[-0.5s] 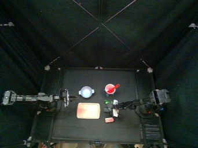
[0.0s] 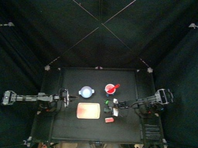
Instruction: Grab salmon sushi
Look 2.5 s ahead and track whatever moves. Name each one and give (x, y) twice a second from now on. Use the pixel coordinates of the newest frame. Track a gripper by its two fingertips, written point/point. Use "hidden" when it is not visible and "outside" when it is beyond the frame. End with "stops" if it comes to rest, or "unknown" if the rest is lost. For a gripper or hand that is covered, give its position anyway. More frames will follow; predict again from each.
right gripper: (106, 113)/(106, 102) (108, 117)/(108, 106) (109, 123)/(108, 112) (109, 124)/(108, 114) (109, 124)/(108, 115) (109, 123)/(108, 116)

